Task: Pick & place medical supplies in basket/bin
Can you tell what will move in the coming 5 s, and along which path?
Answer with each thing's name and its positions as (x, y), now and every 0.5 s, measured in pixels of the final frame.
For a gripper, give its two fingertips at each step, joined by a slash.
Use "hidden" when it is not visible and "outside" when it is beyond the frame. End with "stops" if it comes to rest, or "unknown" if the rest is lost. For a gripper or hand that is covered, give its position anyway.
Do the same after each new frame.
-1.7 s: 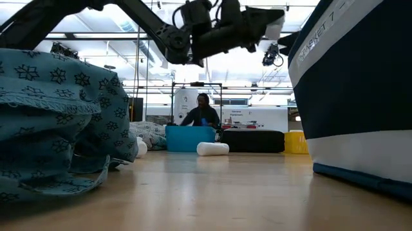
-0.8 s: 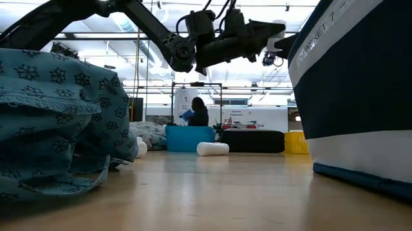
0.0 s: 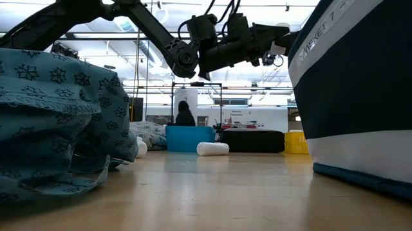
white plastic bottle: (279, 39) (279, 40) (279, 43) (279, 50) (279, 55) (279, 58) (279, 60) (288, 76) hidden hidden hidden
robot's left gripper: (289, 33)/(290, 27) (289, 33)/(290, 27) (289, 35)/(290, 25) (281, 43)/(276, 25) (283, 66)/(283, 51) (292, 70)/(299, 58) (243, 81)/(246, 68) (220, 84)/(219, 72) (211, 89)/(208, 77) stops
robot's right gripper: (277, 44)/(278, 52) (277, 47)/(278, 51) (277, 48)/(278, 52) (277, 55)/(279, 58) (278, 61)/(279, 64) (279, 67)/(280, 70) (279, 66)/(280, 69) (284, 79)/(288, 81) (297, 106)/(303, 108) (311, 125)/(317, 127) (314, 131)/(320, 133)

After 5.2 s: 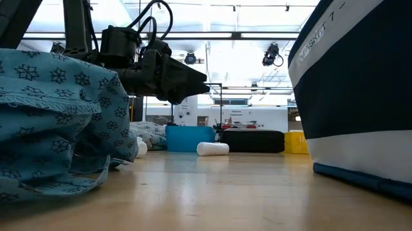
white gauze roll: (213, 149) (213, 149) (213, 149) (213, 149) (213, 149) (214, 149) (226, 137) (232, 109) (215, 99) (204, 110) (195, 119)
robot's left gripper: (211, 89)/(208, 77) (211, 88)/(208, 77) (211, 106)/(211, 92) (216, 135)/(224, 131) (209, 137)/(218, 137) (208, 153)/(216, 155) (218, 149)/(219, 150) (233, 106)/(233, 104) (209, 108)/(211, 107) (196, 122)/(198, 122) (193, 123)/(200, 122)
robot's right gripper: (314, 131)/(320, 133) (310, 129)/(320, 132) (290, 102)/(297, 105) (281, 80)/(286, 84) (281, 79)/(287, 82) (281, 79)/(287, 82) (281, 80)/(287, 83) (282, 84)/(288, 87) stops

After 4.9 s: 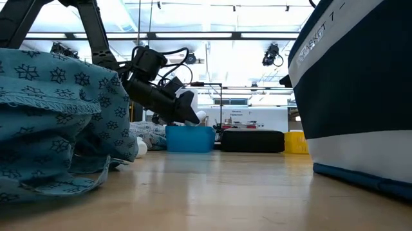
white gauze roll: (136, 148) (136, 148) (136, 148) (136, 148) (136, 148) (140, 146) (158, 132) (171, 110) (183, 88) (192, 81) (195, 98)
robot's left gripper: (194, 123)/(199, 122) (194, 121)/(203, 119) (190, 97)/(192, 96) (151, 113)/(134, 114) (136, 140)/(116, 145) (132, 150)/(121, 154) (167, 130)/(165, 130) (192, 71)/(192, 69) (190, 79)/(191, 77) (192, 91)/(194, 90) (199, 124)/(201, 123)

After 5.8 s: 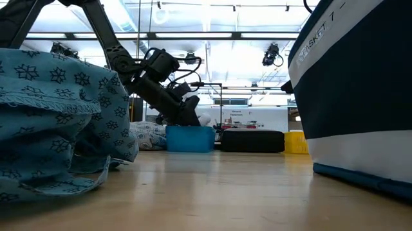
white gauze roll: hidden hidden hidden hidden hidden hidden hidden (133, 141) (174, 79) (191, 89) (192, 111)
robot's left gripper: (196, 129)/(201, 128) (195, 122)/(203, 120) (160, 116)/(166, 116) (107, 118)/(111, 124) (80, 131)/(84, 137) (80, 133)/(85, 139) (77, 149)/(82, 153) (117, 146)/(118, 146) (181, 75)/(182, 73) (196, 96)/(197, 95) (193, 117)/(194, 116)

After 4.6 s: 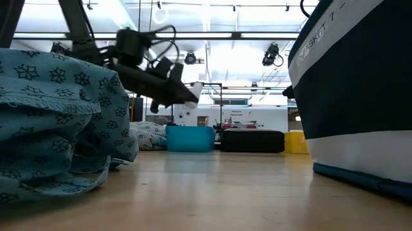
white gauze roll: (194, 95) (191, 112) (190, 116) hidden hidden hidden hidden hidden hidden hidden hidden
teal patterned hospital gown: (59, 123) (59, 123) (59, 123) (59, 123) (59, 123) (59, 123) (59, 123) (55, 124) (47, 120) (39, 124) (43, 128)
robot's left gripper: (196, 102)/(198, 101) (192, 118)/(193, 117) (190, 122)/(194, 120) (189, 121)/(197, 119) (198, 108)/(200, 99) (134, 82)/(122, 63) (59, 89)/(29, 53) (21, 132)/outside outside outside outside
robot's right gripper: (285, 96)/(289, 99) (285, 96)/(289, 99) (285, 96)/(289, 99) (285, 96)/(289, 99) (286, 98)/(290, 101) (284, 95)/(287, 99) (285, 89)/(284, 95) stops

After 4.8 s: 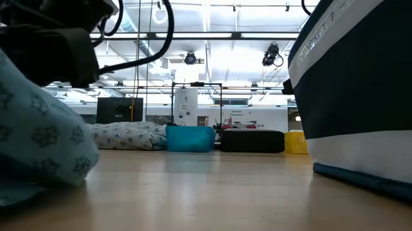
teal patterned hospital gown: (33, 136) (57, 117) (81, 98) (98, 74) (146, 80) (136, 114) (129, 127) (129, 133) (143, 129) (161, 117) (205, 56)
robot's left gripper: outside outside outside outside outside (162, 78)/(161, 76) (166, 109)/(157, 94) (151, 167)/(142, 149) (151, 169)/(151, 169) (187, 92)/(186, 91) (197, 29)/(197, 28)
robot's right gripper: (285, 87)/(284, 93) (285, 88)/(284, 94) (285, 88)/(284, 94) (280, 62)/(278, 70) (280, 51)/(278, 58) (282, 50)/(279, 58) (283, 54)/(279, 62) (283, 56)/(280, 64) (283, 57)/(280, 65) (284, 61)/(280, 68) (282, 54)/(279, 61)

